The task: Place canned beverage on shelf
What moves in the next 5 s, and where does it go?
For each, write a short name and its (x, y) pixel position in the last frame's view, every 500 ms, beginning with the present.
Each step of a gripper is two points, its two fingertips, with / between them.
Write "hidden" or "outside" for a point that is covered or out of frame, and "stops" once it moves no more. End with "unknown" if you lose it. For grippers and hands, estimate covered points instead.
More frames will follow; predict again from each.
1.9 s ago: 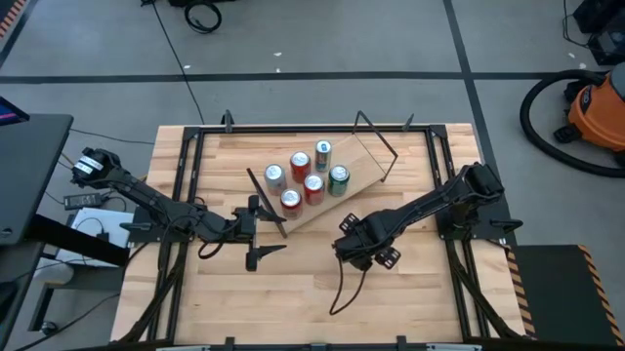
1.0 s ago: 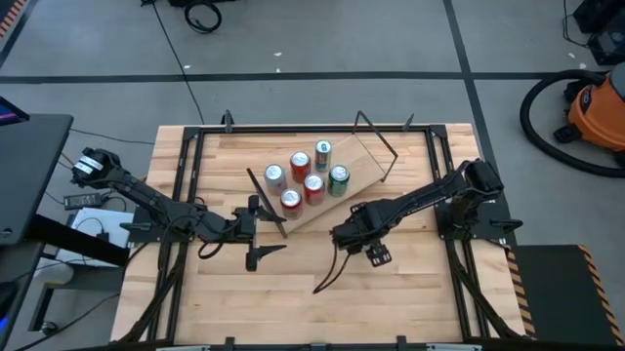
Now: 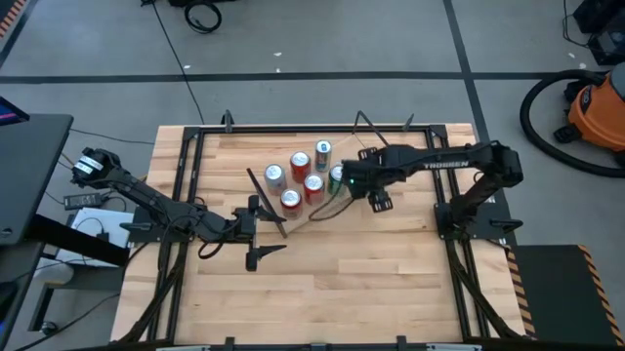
robot's left gripper: (287, 220)/(287, 246) (287, 220)/(287, 246) (287, 220)/(287, 246) (287, 220)/(287, 246) (287, 220)/(287, 246) (287, 220)/(287, 246) (287, 220)/(287, 246) (287, 220)/(287, 246) (286, 220)/(286, 247) (282, 226)/(281, 254) (286, 198)/(287, 221)
robot's right gripper: (371, 195)/(366, 174) (366, 181)/(362, 161) (364, 177)/(360, 158) (367, 177)/(364, 157) (370, 177)/(365, 154) (376, 174)/(368, 151) (374, 174)/(365, 152) (369, 171)/(360, 147) (381, 182)/(381, 155) (379, 217)/(383, 191) (387, 227)/(383, 201)

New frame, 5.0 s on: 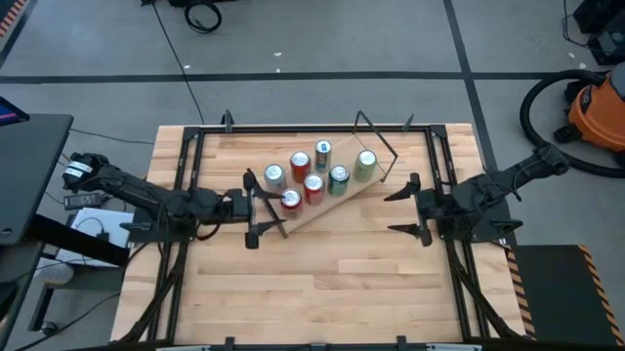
robot's left gripper: (286, 198)/(287, 221) (272, 216)/(270, 235) (258, 207)/(257, 223) (255, 209)/(254, 223) (250, 205)/(249, 220) stops
robot's right gripper: (387, 227)/(383, 201) (390, 226)/(386, 202) (398, 221)/(394, 197) (403, 221)/(398, 197) (393, 216)/(393, 194) stops

